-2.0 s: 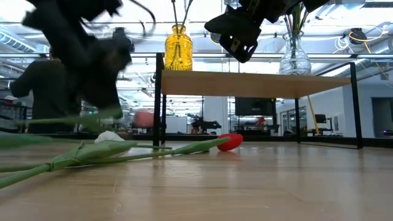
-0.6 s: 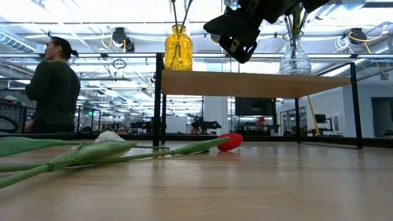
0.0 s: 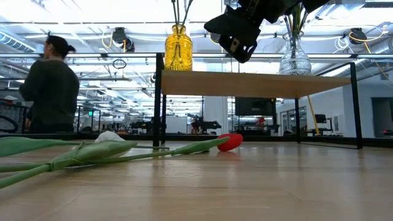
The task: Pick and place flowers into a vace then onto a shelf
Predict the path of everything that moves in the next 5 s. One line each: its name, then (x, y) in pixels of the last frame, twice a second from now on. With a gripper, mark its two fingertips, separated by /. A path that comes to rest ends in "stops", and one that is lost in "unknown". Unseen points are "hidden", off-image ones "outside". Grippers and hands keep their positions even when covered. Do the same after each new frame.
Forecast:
pink tulip: (177, 10) (176, 13) (176, 16) stops
orange tulip: (40, 145) (40, 145) (40, 145) (40, 145) (40, 145) (40, 145) (40, 145) (40, 145) (40, 145) (69, 106) (104, 57)
white tulip: (72, 155) (72, 155) (72, 155) (72, 155) (72, 155) (72, 155) (72, 155) (72, 155) (72, 155) (81, 162) (91, 170)
robot's left gripper: outside outside outside outside outside outside (116, 19)/outside (18, 91)/(17, 68) outside outside (91, 31)/(91, 31)
robot's right gripper: (214, 2)/(206, 32) (214, 2)/(207, 32) (214, 3)/(207, 32) (215, 3)/(207, 32) (215, 3)/(207, 32) (216, 7)/(208, 36) (213, 11)/(206, 38) (212, 9)/(205, 37) (212, 10)/(204, 37) outside/(186, 17) (199, 2)/(187, 19)

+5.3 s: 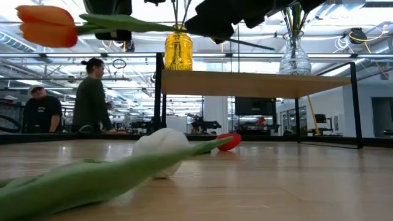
orange tulip: (126, 27) (141, 12) (160, 18) (172, 33) (181, 45) hidden hidden hidden hidden hidden hidden
robot's left gripper: (102, 26)/(102, 26) (114, 13)/(114, 13) (129, 21)/(129, 20) (137, 34)/(137, 27) (124, 16)/outside outside outside outside outside outside outside
robot's right gripper: (196, 18)/(187, 31) (188, 17)/(180, 28) (187, 23)/(184, 28) (189, 31)/(189, 31) (186, 39)/(186, 39) outside outside outside outside outside outside

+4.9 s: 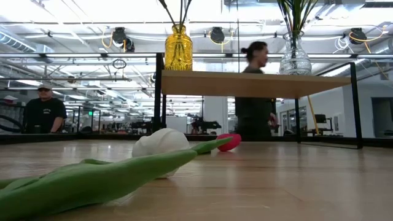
pink tulip: (171, 18) (171, 18) (171, 18) (171, 18) (171, 18) (171, 18) (171, 18) (171, 18) (174, 18) (186, 18) (189, 18)
orange tulip: hidden hidden hidden hidden (171, 7) (172, 11) (173, 12) (174, 13) (177, 14) (190, 15) (192, 16)
yellow glass vase: (179, 50) (179, 50) (179, 50) (179, 50) (179, 50) (179, 50) (179, 50) (179, 50) (182, 50) (195, 50) (197, 51)
robot's right gripper: outside outside outside outside (242, 22)/(233, 53) (300, 107)/(293, 131) (271, 53)/(263, 87) (272, 53)/(262, 86) (272, 53)/(262, 86) stops

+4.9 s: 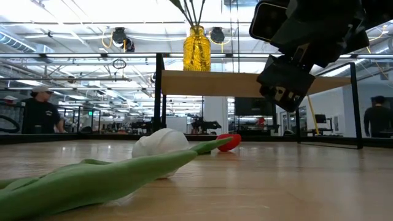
red tulip: (141, 156) (141, 156) (141, 156) (141, 156) (143, 156) (149, 125) (166, 26) hidden hidden hidden (196, 9)
robot's left gripper: outside outside (110, 72)/(115, 48) (181, 122)/(192, 116) (198, 152)/(208, 151) (196, 157)/(196, 157) outside outside outside outside outside
robot's right gripper: (271, 52)/(260, 84) (274, 68)/(262, 96) (274, 69)/(262, 97) (275, 69)/(262, 97) (278, 76)/(265, 102) (278, 75)/(265, 102) stops

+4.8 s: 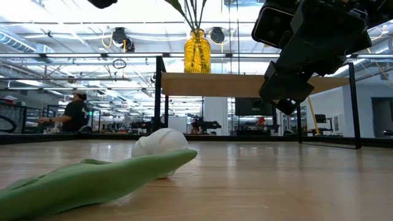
red tulip: (195, 7) (198, 11) (199, 13) (198, 14) (197, 15) (198, 16) (198, 17) (197, 18) stops
robot's right gripper: (277, 73)/(263, 100) (277, 73)/(263, 100) (273, 74)/(261, 100) (273, 74)/(261, 100) (273, 74)/(261, 100) (267, 77)/(256, 102) (267, 77)/(256, 101) (264, 77)/(254, 102) (264, 77)/(254, 102) (260, 69)/(250, 94) (252, 50)/(241, 78)

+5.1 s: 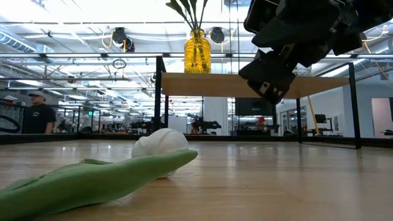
white tulip: (97, 176) (97, 176) (97, 176) (99, 176) (113, 175) (141, 125) hidden hidden hidden (198, 6) (199, 9)
robot's left gripper: outside outside outside (115, 129)/(101, 84) (148, 187)/(142, 183) (177, 155)/(177, 155) outside outside outside outside outside
robot's right gripper: (252, 51)/(241, 79) (253, 51)/(241, 78) (254, 52)/(240, 77) (256, 55)/(240, 78) (255, 55)/(240, 78) (255, 55)/(240, 78) (251, 59)/(237, 81) (241, 62)/(230, 82) (231, 66)/(224, 84) stops

